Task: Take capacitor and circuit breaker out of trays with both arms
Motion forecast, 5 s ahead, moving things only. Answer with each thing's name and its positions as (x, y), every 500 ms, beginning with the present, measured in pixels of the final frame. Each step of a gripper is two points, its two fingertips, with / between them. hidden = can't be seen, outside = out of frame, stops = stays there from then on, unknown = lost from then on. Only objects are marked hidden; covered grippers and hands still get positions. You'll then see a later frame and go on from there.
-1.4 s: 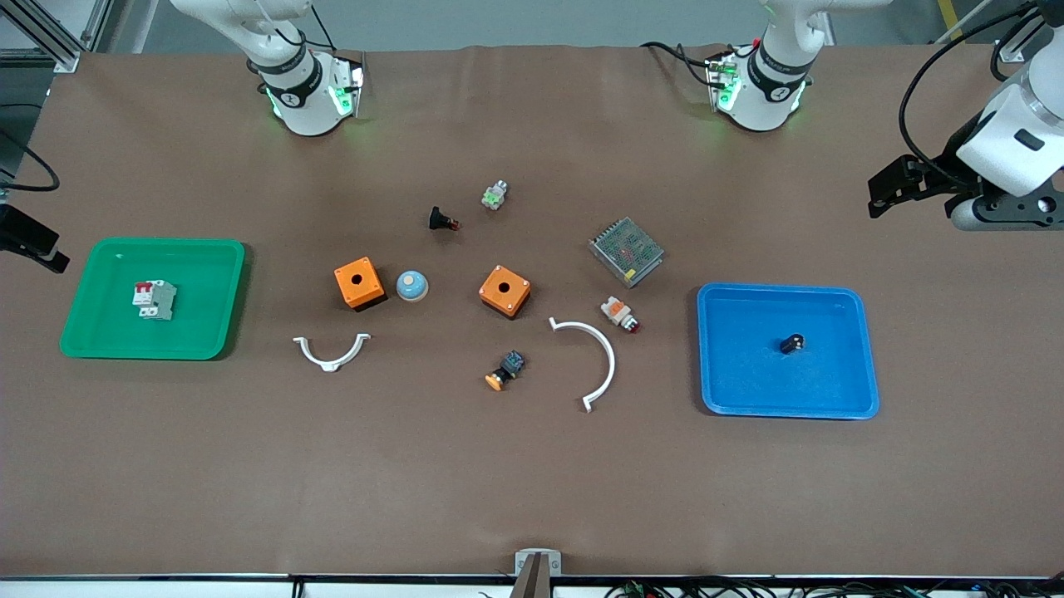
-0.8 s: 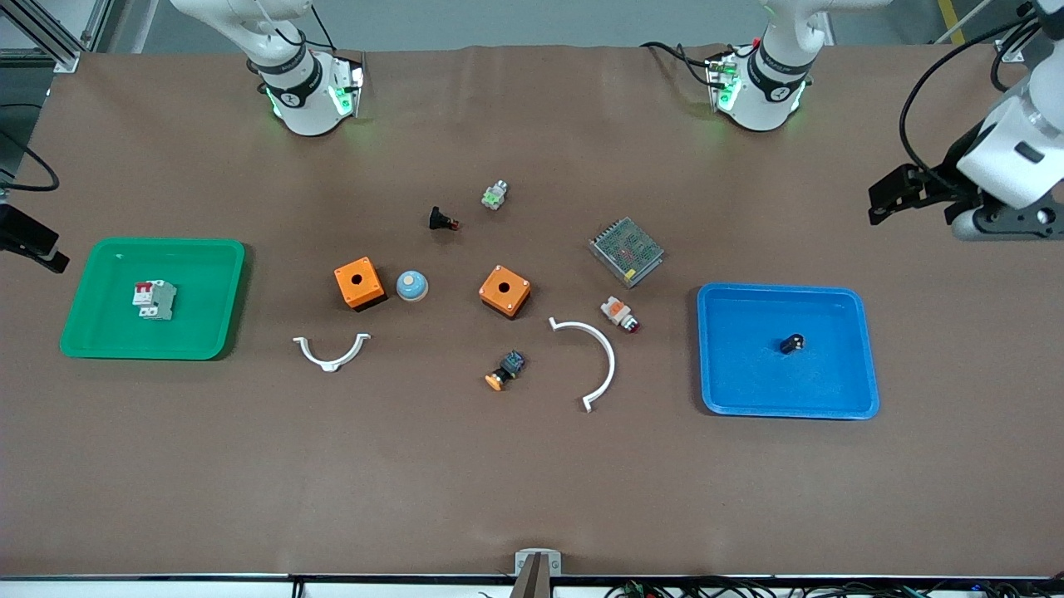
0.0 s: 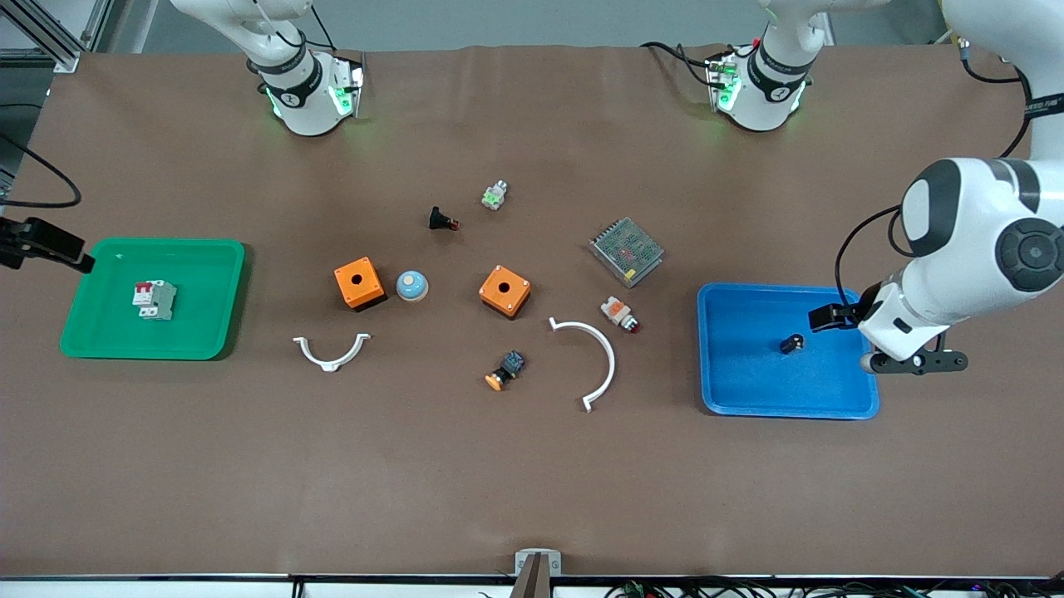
white and red circuit breaker: (155, 299) (155, 299) (155, 299) (155, 299) (155, 299) (154, 299) (152, 300) (194, 302) (275, 304) (356, 306) (396, 310)
small black capacitor: (791, 344) (791, 344) (791, 344) (791, 344) (791, 344) (779, 339) (735, 321) (689, 305) (639, 292) (589, 278) (565, 271)
robot's left gripper: (815, 327)/(868, 325) (798, 337)/(841, 334) (792, 340)/(826, 338) (785, 343)/(815, 341) (786, 343)/(807, 341) (785, 353)/(802, 352) (747, 332)/(765, 333) (677, 311)/(695, 309) (622, 296)/(639, 293) (602, 295)/(618, 292) (562, 275)/(578, 271)
robot's right gripper: (24, 262)/(89, 266) (41, 289)/(99, 292) (55, 296)/(105, 294) (100, 296)/(145, 294) (114, 290)/(155, 286) (131, 295)/(161, 292) (140, 298)/(158, 295) (126, 285)/(146, 283) (242, 284)/(264, 286) (361, 289)/(381, 293) (399, 304)/(418, 308)

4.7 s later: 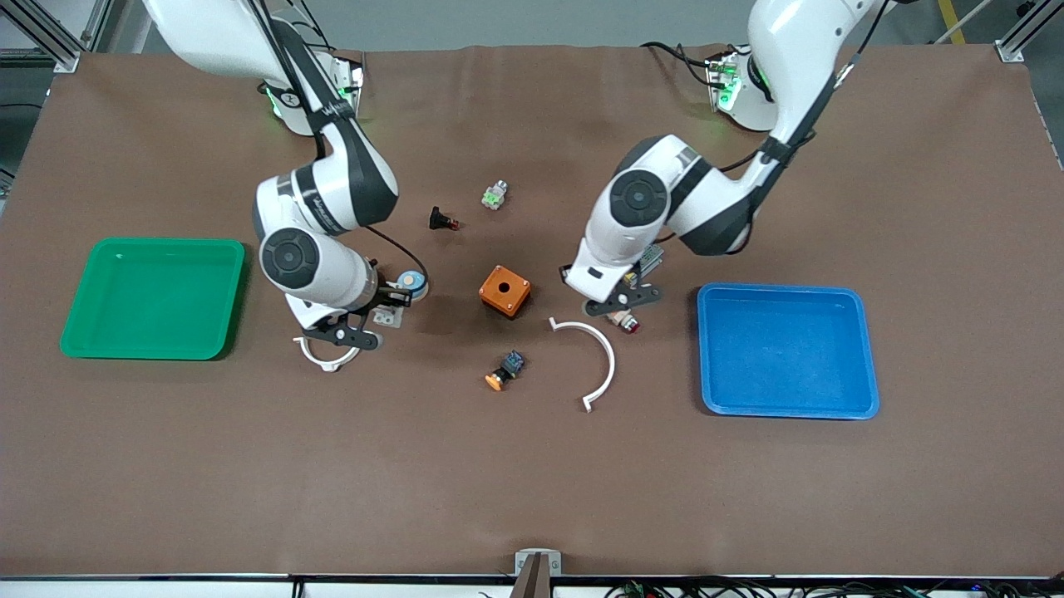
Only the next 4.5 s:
white and red circuit breaker: (389, 307) (401, 311) (413, 315) (424, 319) stops
robot's left gripper: (580, 283)/(597, 279) (558, 273)/(573, 268) (558, 271)/(573, 267) (552, 276)/(582, 267) (543, 288)/(584, 275) (565, 310)/(609, 296) (656, 339)/(712, 328) (788, 323)/(857, 317) (849, 266)/(920, 263) (861, 212)/(932, 212)
robot's right gripper: (381, 297)/(400, 301) (408, 307)/(426, 311) (414, 311)/(431, 315) (409, 310)/(437, 316) (365, 267)/(412, 277) (221, 226)/(274, 234) (115, 221)/(172, 222) (38, 201)/(108, 201) (28, 210)/(100, 211) (29, 218)/(101, 220)

